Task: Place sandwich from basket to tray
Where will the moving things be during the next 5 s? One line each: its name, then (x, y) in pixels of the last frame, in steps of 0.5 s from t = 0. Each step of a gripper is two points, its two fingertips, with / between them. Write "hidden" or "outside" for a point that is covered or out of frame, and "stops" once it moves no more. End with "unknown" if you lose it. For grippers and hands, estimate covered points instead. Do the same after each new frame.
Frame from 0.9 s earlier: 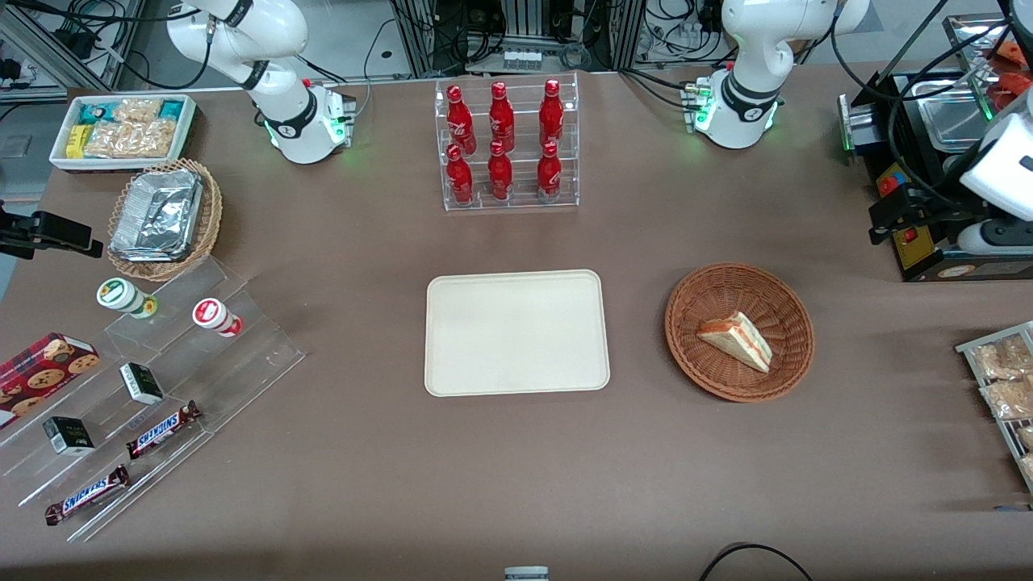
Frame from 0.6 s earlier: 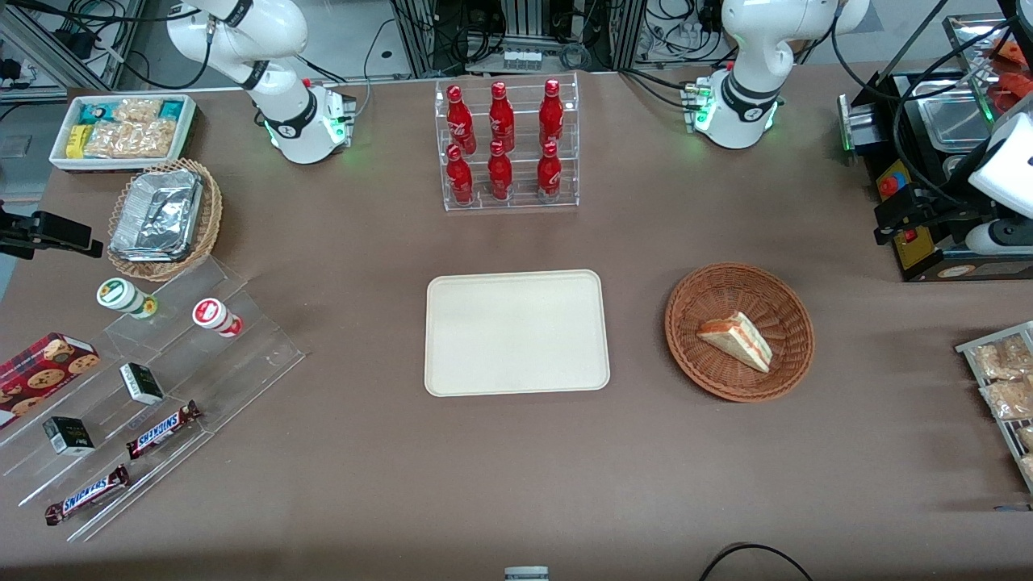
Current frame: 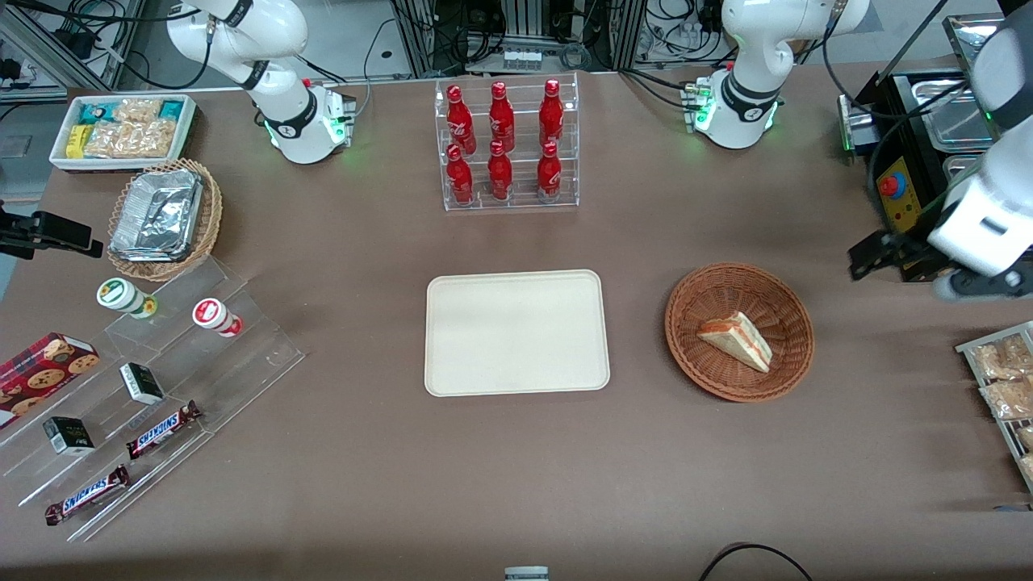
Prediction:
triangular sandwich: (738, 341) (738, 341) (738, 341) (738, 341) (738, 341) (738, 341) (739, 345) (730, 347) (648, 335) (564, 334) (529, 332)
gripper: (855, 274)/(920, 269) (789, 316)/(834, 292) (760, 324)/(791, 293) (743, 330)/(770, 299) (730, 340)/(756, 310) (722, 343)/(746, 315) (729, 340)/(739, 328) (731, 334)/(738, 328) (630, 308)/(639, 304) (548, 305)/(556, 303) (509, 303)/(517, 302)

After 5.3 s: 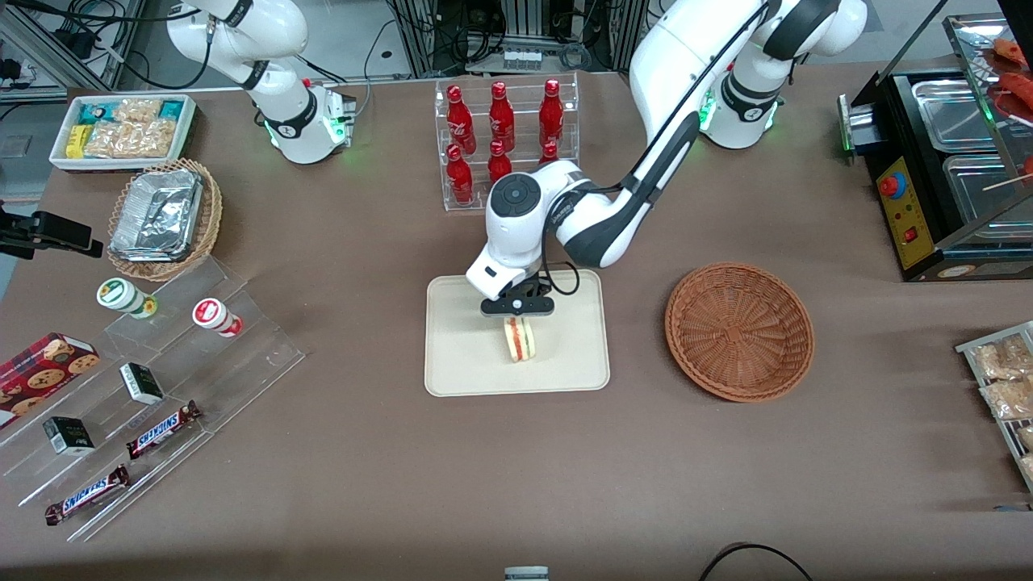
gripper: (512, 306)/(520, 305) (515, 310)/(523, 310) (513, 308)/(522, 308) (493, 311)/(530, 314) (494, 315)/(542, 312) (551, 324)/(604, 311) (621, 327)/(677, 312) (660, 306)/(720, 292) (775, 291)/(840, 279) (833, 256)/(902, 251) (857, 240)/(929, 240)

